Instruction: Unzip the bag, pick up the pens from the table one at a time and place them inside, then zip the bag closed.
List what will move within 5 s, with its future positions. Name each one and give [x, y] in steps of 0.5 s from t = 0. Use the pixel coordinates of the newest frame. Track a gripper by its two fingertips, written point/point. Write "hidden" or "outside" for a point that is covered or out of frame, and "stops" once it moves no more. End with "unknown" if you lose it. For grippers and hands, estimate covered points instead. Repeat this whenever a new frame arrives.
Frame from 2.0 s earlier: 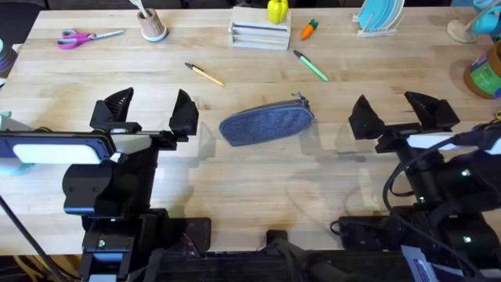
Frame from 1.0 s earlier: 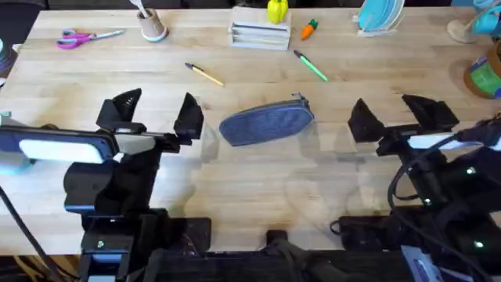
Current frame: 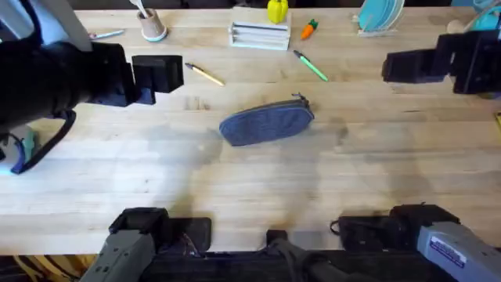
robot's left gripper: [113, 58]/[169, 63] [144, 66]/[188, 99] [167, 75]/[194, 118] [210, 103]/[216, 143] [225, 103]/[228, 137] [233, 105]/[236, 135] [237, 103]/[239, 132] [236, 103]/[239, 132] [236, 118]/[236, 118] stops
robot's right gripper: [388, 69]/[437, 67] [386, 62]/[435, 61] [388, 55]/[437, 53] [388, 55]/[437, 53] [388, 55]/[437, 53] [388, 55]/[437, 53] [388, 55]/[437, 53] [388, 55]/[437, 53] [388, 55]/[437, 53] [365, 53]/[403, 57] [307, 69]/[338, 69]

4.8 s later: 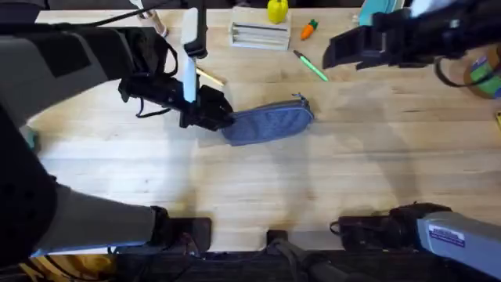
blue-grey zippered pencil bag: [267, 122] [267, 122] [267, 122] [267, 122] [267, 123] [267, 123] [266, 123] [264, 119] [263, 117] [260, 115] [258, 115]
robot's right gripper: [325, 61]/[358, 64] [298, 83]/[326, 85] [288, 86]/[313, 90] [283, 89]/[306, 91] [286, 96]/[301, 97] [295, 100]/[295, 100] [296, 99]/[296, 99] [295, 78]/[295, 78] [267, 81]/[267, 81] [218, 100]/[219, 100] [212, 103]/[221, 102]

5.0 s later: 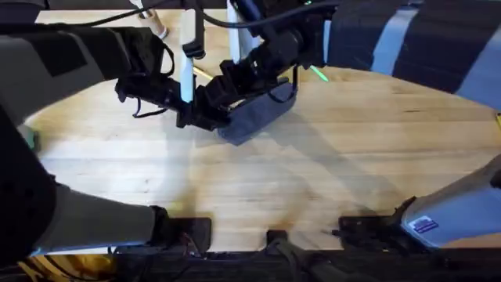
robot's left gripper: [233, 118]/[233, 118] [235, 118]/[235, 118] [235, 112]/[236, 123] [234, 103]/[236, 134] [198, 74]/[210, 111] [195, 82]/[207, 119] [184, 85]/[199, 129] [184, 96]/[199, 140] stops
robot's right gripper: [212, 103]/[221, 102] [232, 92]/[263, 85] [260, 70]/[288, 49] [264, 78]/[282, 44] [273, 80]/[267, 33] [270, 63]/[270, 62] [265, 84]/[265, 84] [264, 94]/[264, 93] [253, 108]/[253, 108] [262, 123]/[246, 91] [262, 122]/[246, 90]

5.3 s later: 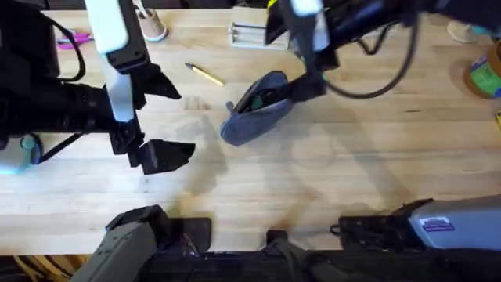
green pen: [311, 66] [311, 66] [311, 66] [311, 66] [311, 66] [311, 66] [319, 39] [317, 23] [283, 45] hidden hidden
robot's right gripper: [275, 90]/[266, 45] [313, 39]/[336, 10] [315, 47]/[342, 26] [310, 52]/[338, 37] [299, 75]/[323, 61] [305, 71]/[318, 64] [314, 66]/[314, 66] [322, 11]/[322, 11] [284, 64]/[284, 64] [284, 87]/[284, 87] [281, 89]/[281, 89]

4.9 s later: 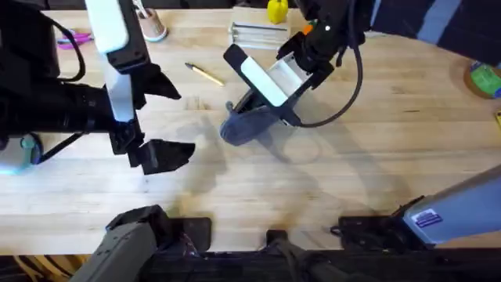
robot's left gripper: [182, 97]/[197, 141] [182, 97]/[197, 141] [182, 97]/[197, 141] [182, 97]/[197, 141] [171, 74]/[194, 116] [161, 75]/[195, 75] [167, 79]/[195, 57] [184, 77]/[212, 52] [192, 86]/[218, 66] [192, 89]/[218, 72] [196, 87]/[205, 82]
robot's right gripper: [285, 87]/[285, 87] [266, 104]/[266, 104] [274, 120]/[248, 98] [277, 122]/[248, 97] [278, 107]/[256, 62] [296, 39]/outside [312, 2]/outside [314, 50]/[351, 34] [318, 48]/[357, 31] stops

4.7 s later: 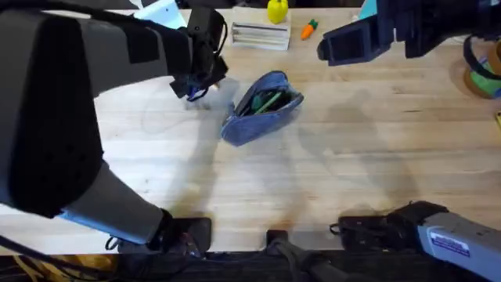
yellow pen: [204, 74] hidden hidden [222, 11] [277, 44] [279, 88] [275, 105] [274, 111] [272, 109] stops
robot's left gripper: [193, 89]/[212, 78] [201, 84]/[201, 84] [199, 74]/[199, 74] [210, 25]/[210, 25] [270, 52]/[270, 52] [274, 100]/[274, 100] [259, 110]/[259, 110] [244, 103]/[272, 120] [237, 82]/[270, 104] [195, 72]/[232, 103] [186, 75]/[218, 109]
robot's right gripper: [320, 47]/[360, 30] [321, 47]/[360, 30] [321, 47]/[360, 30] [344, 36]/[390, 14] [388, 23]/outside [387, 23]/outside [387, 21]/outside [371, 23]/outside [371, 23]/outside [371, 19]/[428, 2] [348, 28]/[396, 21]

